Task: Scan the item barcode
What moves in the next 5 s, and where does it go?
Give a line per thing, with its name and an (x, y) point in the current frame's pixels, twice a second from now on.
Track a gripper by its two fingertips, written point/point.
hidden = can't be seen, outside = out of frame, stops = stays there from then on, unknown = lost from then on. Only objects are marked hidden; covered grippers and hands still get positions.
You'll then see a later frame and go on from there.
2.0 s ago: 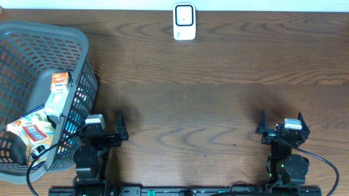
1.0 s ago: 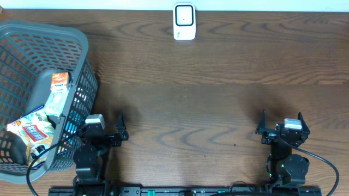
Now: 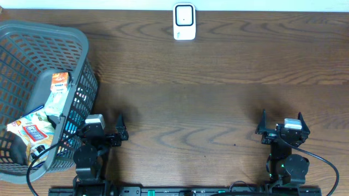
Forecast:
robot's left gripper: (94, 116)/(121, 113) (94, 116)/(121, 113) (94, 115)/(121, 113) (94, 115)/(121, 113) (93, 115)/(120, 113) (101, 105)/(129, 109) (89, 75)/(121, 76) (44, 59)/(81, 48) outside/(6, 95) (24, 146)/(38, 119) (41, 148)/(50, 132)

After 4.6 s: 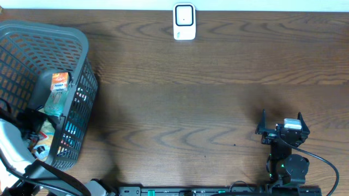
yellow and white snack bag: (35, 136) (35, 134) (31, 122) (38, 77) (143, 61) (169, 81) (171, 85) (170, 84) (169, 82) (168, 81) (170, 84)
robot's left gripper: (29, 148)/(42, 121) (43, 144)/(47, 135) (22, 122)/(23, 120) (8, 53)/(8, 51) (149, 61)/(151, 60) (158, 79)/(181, 74) (170, 67)/(171, 66) (172, 94)/(173, 94) (168, 89)/(181, 88) (153, 67)/(154, 66) (155, 84)/(168, 82)

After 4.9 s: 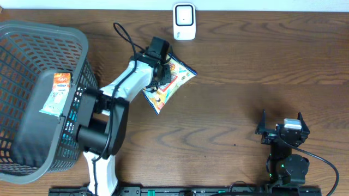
yellow and white snack bag: (168, 83) (175, 87) (182, 90) (189, 94) stops
light teal wipes pack: (55, 103) hidden hidden hidden hidden (55, 103) (55, 103) (56, 103) (57, 103) (51, 95) (34, 74)
robot's left gripper: (159, 81)/(162, 81) (144, 83)/(168, 79) (123, 54)/(154, 52) (65, 59)/(105, 48) (8, 78)/(47, 51) outside/(9, 87) (29, 114)/(46, 89) (40, 118)/(54, 95) (54, 112)/(60, 100) (54, 109)/(55, 108) (27, 89)/(28, 88)

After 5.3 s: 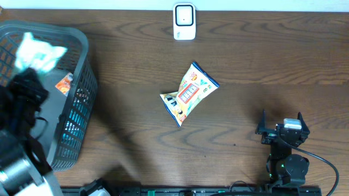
light teal wipes pack: (38, 57) (115, 78) (145, 94) (152, 101) stops
blue mouthwash bottle: (70, 124) hidden (70, 124) (70, 124) (70, 124) (70, 124) (70, 124) (70, 124) (70, 124) (67, 122) (54, 109)
robot's left gripper: (37, 70)/(38, 69) (116, 87)/(117, 86) (140, 99)/(140, 98) (147, 108)/(159, 93) (78, 63)/(105, 43) (1, 120)/(27, 92) (30, 125)/(59, 112) (49, 130)/(76, 122) (61, 128)/(86, 124) (60, 121)/(76, 117) (51, 119)/(67, 111)

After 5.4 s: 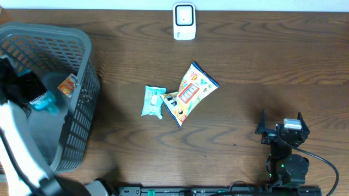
blue mouthwash bottle: (39, 94) (55, 91) (55, 91) (55, 91) (56, 91) (57, 90) (58, 87) (49, 85) (39, 79) (29, 71) (85, 62)
small orange tissue pack: (69, 85) (69, 85) (69, 85) (69, 85) (69, 85) (70, 87) (72, 91) (68, 93) stops
robot's left gripper: (18, 93)/(37, 82) outside/(24, 64) (19, 91)/(47, 78) (49, 107)/(60, 84) (54, 106)/(49, 81) (62, 106)/(52, 84) (60, 97)/(54, 82) (50, 89)/(48, 83) (31, 83)/(29, 76) (15, 75)/(14, 68) (73, 48)/(73, 42)

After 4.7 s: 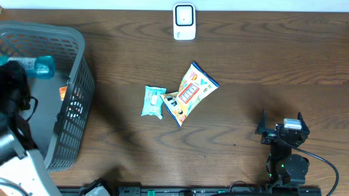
blue mouthwash bottle: (26, 66) (124, 59) (198, 75) (221, 100) (226, 103) stops
robot's left gripper: (19, 69)/(17, 62) (118, 47)/(120, 41) (202, 78)/(208, 76) (206, 100)/(225, 97) (119, 33)/(150, 24) (14, 87)/(30, 58) (61, 100)/(66, 77) (82, 99)/(82, 79) (80, 101)/(79, 82) (71, 105)/(72, 88) (70, 104)/(71, 87)

